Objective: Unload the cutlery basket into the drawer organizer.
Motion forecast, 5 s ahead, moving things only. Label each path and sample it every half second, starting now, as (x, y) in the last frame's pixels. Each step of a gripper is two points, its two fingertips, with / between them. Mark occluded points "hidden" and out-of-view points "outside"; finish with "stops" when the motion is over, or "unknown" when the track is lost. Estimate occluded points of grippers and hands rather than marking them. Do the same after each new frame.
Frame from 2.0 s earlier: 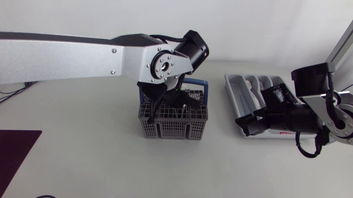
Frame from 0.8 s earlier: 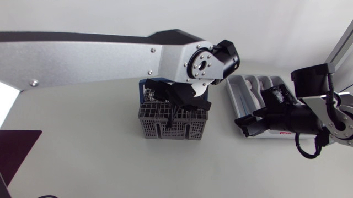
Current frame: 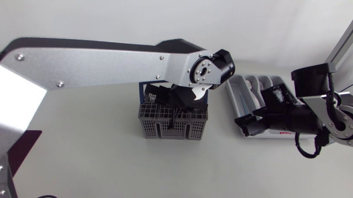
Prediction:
small metal spoon: hidden hidden hidden hidden hidden hidden (199, 111) (204, 116) (210, 119) (214, 118) (218, 117)
robot's left gripper: (163, 104)/(173, 108) (165, 105)/(171, 107) (166, 105)/(169, 106) (165, 97)/(167, 98) (160, 91)/(163, 92) (159, 85)/(162, 86) (167, 87)/(170, 87) (189, 105)/(192, 105) (201, 106)/(204, 107) stops
robot's right gripper: (234, 122)/(253, 114) (234, 122)/(253, 114) (234, 122)/(253, 114) (234, 122)/(253, 114) (234, 122)/(254, 114) (233, 119)/(253, 109) (231, 124)/(253, 103) (223, 139)/(242, 112) (210, 130)/(227, 109) (208, 121)/(218, 109) (210, 117)/(214, 113)

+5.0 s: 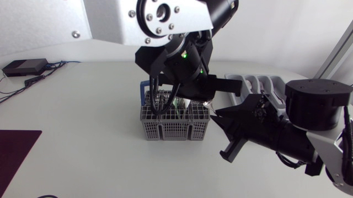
small metal spoon: (218, 117) (218, 121) (218, 125) (249, 127) (265, 131) (278, 123) (285, 122) (282, 131) stops
robot's left gripper: (202, 105)/(205, 105) (202, 106)/(204, 106) (187, 95)/(209, 97) (156, 84)/(182, 85) (153, 94)/(178, 96) (155, 94)/(179, 97) (155, 94)/(180, 97) (155, 94)/(180, 97) (157, 100)/(180, 103) (162, 103)/(184, 104) (165, 102)/(179, 102)
robot's right gripper: (210, 117)/(214, 113) (213, 114)/(214, 114) (213, 125)/(213, 125) (241, 126)/(241, 126) (258, 131)/(258, 131) (276, 121)/(276, 121) (280, 125)/(280, 125) (278, 130)/(279, 122) (272, 120)/(278, 106) (256, 126)/(265, 111) (248, 135)/(256, 119)

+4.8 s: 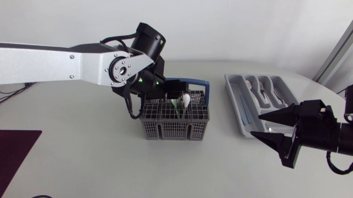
light green spoon: (177, 111) (177, 111) (174, 110) (171, 106) (171, 105) (173, 113) stops
robot's left gripper: (164, 100)/(181, 100) (168, 103)/(177, 102) (170, 104)/(176, 103) (168, 99)/(174, 98) (165, 88)/(170, 87) (165, 81)/(170, 81) (168, 96)/(180, 100) (167, 99)/(177, 110) (162, 95)/(173, 106) (161, 100)/(171, 111) (162, 104)/(172, 116)
robot's right gripper: (249, 134)/(257, 118) (247, 137)/(255, 121) (243, 142)/(251, 125) (240, 146)/(248, 127) (238, 147)/(246, 127) (239, 146)/(247, 126) (237, 149)/(245, 130) (236, 150)/(244, 131) stops

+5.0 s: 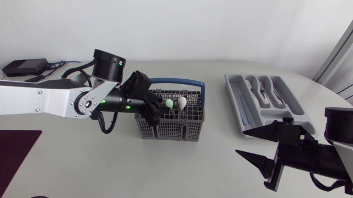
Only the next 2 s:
robot's left gripper: (162, 104)/(172, 116) (167, 105)/(173, 114) (169, 105)/(174, 111) (171, 108)/(174, 111) (172, 109)/(173, 111)

